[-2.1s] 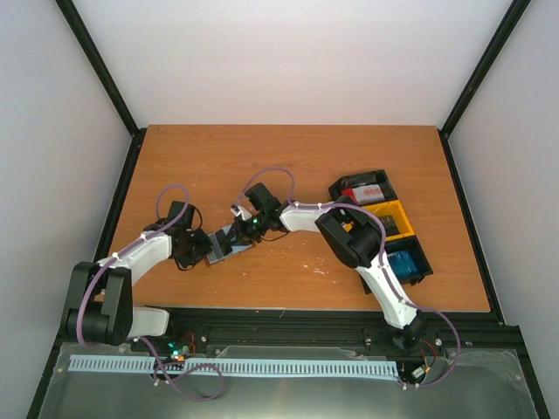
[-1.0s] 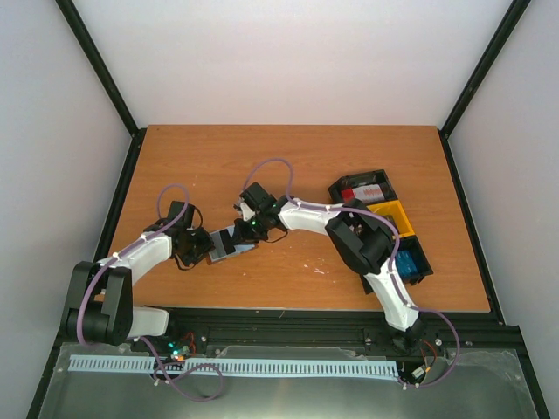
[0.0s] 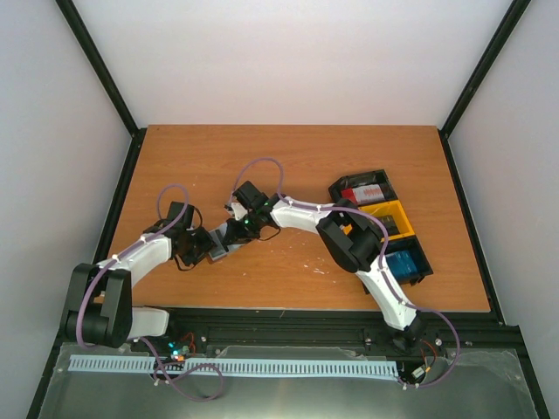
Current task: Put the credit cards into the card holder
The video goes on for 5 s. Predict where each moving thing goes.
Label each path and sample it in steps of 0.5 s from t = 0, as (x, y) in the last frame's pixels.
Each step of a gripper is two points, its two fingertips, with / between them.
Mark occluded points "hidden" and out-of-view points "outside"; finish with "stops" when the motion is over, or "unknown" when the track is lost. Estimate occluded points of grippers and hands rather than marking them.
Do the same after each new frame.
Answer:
joined black and yellow card bins: (381, 228) (381, 228) (381, 228) (381, 228) (380, 225) (377, 220) (374, 215) (371, 209) stops
robot's left gripper: (207, 254)/(216, 245) (200, 257)/(214, 244) (203, 254)/(215, 244) (202, 253)/(215, 243) (200, 225)/(220, 213) (213, 207)/(235, 200) (218, 206)/(238, 199) (218, 208)/(238, 200) stops
robot's right gripper: (224, 244)/(225, 244) (224, 240)/(228, 239) (223, 242)/(225, 241) (221, 237)/(225, 236) (276, 181)/(291, 180) (373, 241)/(395, 247) (371, 260)/(388, 267) (366, 231)/(383, 236) (362, 239)/(374, 243) (358, 239)/(365, 241) (353, 235)/(359, 238)

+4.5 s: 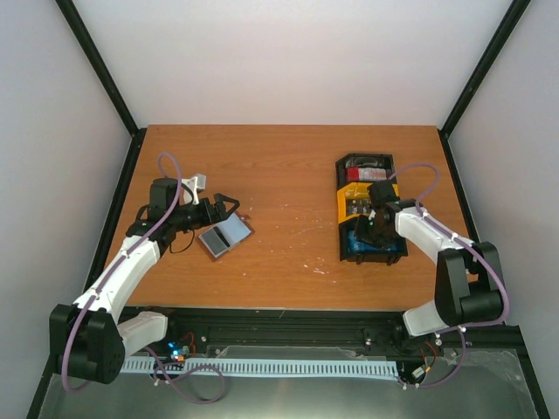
joined black and yellow card bins: (369, 208) (369, 208) (368, 208) (367, 208) (364, 207) (361, 207) stops
robot's left gripper: (218, 211)/(238, 203) (218, 212)/(238, 204) (218, 213)/(238, 204) (218, 213)/(238, 204) (218, 213)/(238, 205) (219, 215)/(239, 206) (219, 215)/(239, 206) (219, 215)/(239, 206) (253, 224)/(272, 221) (311, 225)/(329, 227) (315, 234)/(330, 235)
robot's right gripper: (358, 239)/(365, 241) (353, 235)/(359, 238) (359, 236)/(370, 240) (357, 237)/(362, 238) (349, 231)/(355, 234) (343, 232)/(348, 234) (338, 229)/(340, 230) (337, 228)/(340, 230) (333, 225)/(338, 228) (330, 221)/(335, 224) (328, 224)/(334, 227)

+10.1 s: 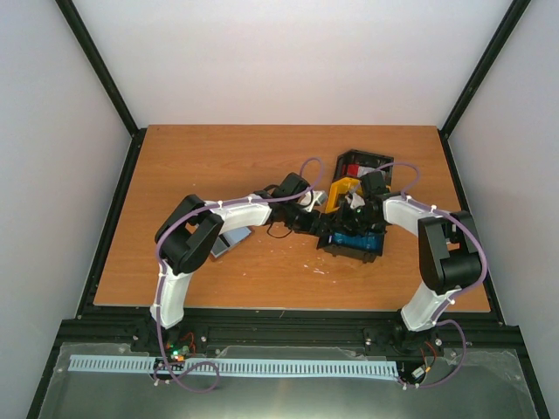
robot's right gripper: (328, 226)/(332, 229) (328, 225)/(332, 228) (328, 224)/(333, 228) (330, 222)/(338, 227) (333, 220)/(337, 222) (334, 221)/(337, 223) (334, 223)/(339, 225) (335, 224)/(340, 227) (335, 224)/(342, 229) (339, 225)/(344, 227) (341, 229)/(347, 232)

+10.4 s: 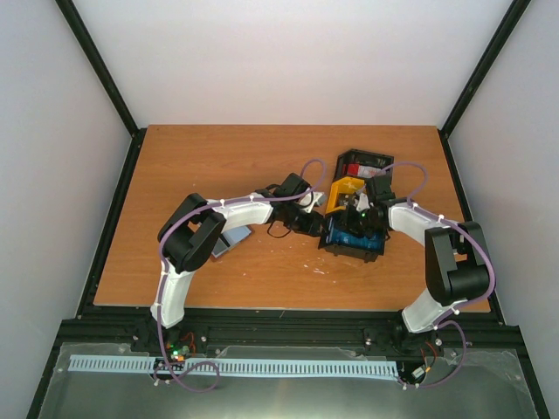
robot's left gripper: (319, 231)/(328, 233) (309, 222)/(321, 224) (277, 216)/(291, 216) (261, 219)/(276, 219) stops
robot's right gripper: (336, 227)/(341, 229) (328, 227)/(345, 233) (318, 229)/(337, 232) (316, 230)/(330, 233) (319, 227)/(327, 229) (322, 230)/(333, 232) (322, 232)/(328, 233) (327, 232)/(327, 232) (329, 229)/(329, 230) (324, 234)/(326, 234) (324, 235)/(324, 235)

